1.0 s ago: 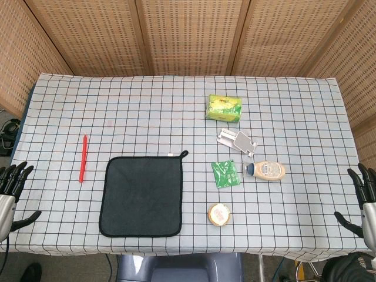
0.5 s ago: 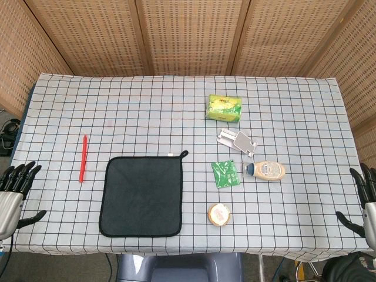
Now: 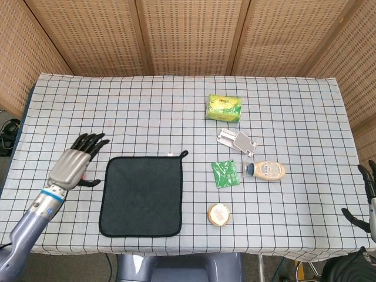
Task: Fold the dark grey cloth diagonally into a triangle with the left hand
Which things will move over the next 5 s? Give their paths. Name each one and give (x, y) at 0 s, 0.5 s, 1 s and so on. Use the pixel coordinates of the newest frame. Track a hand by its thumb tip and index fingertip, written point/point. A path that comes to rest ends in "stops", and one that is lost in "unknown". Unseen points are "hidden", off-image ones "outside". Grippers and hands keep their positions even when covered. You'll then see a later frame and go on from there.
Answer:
dark grey and yellow cloth: (143, 196) (143, 196) (143, 196) (143, 196) (143, 196) (144, 195) (143, 196) (140, 199) (136, 204) (133, 206) (131, 208)
left robot hand: (100, 181)/(109, 140) (145, 166)/(157, 146) (167, 162)/(176, 151) (173, 164)/(180, 157) (177, 163)/(178, 161) (174, 162)/(176, 160) (160, 173)/(162, 170) (141, 196)/(143, 193) (120, 216)/(126, 214) (109, 225)/(114, 221) (104, 230)/(109, 226)
right robot hand: (342, 209)/(359, 165) (351, 206)/(371, 162) (357, 204)/(375, 161) (358, 203)/(375, 160) (359, 203)/(375, 160) (358, 204)/(375, 161) (354, 205)/(375, 162) (354, 206)/(375, 162) stops

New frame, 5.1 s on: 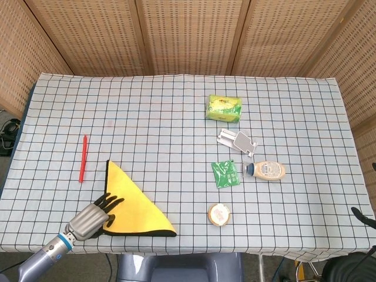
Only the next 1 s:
left robot hand: (103, 230)/(108, 227) (99, 233)/(105, 228) (98, 235)/(114, 216)

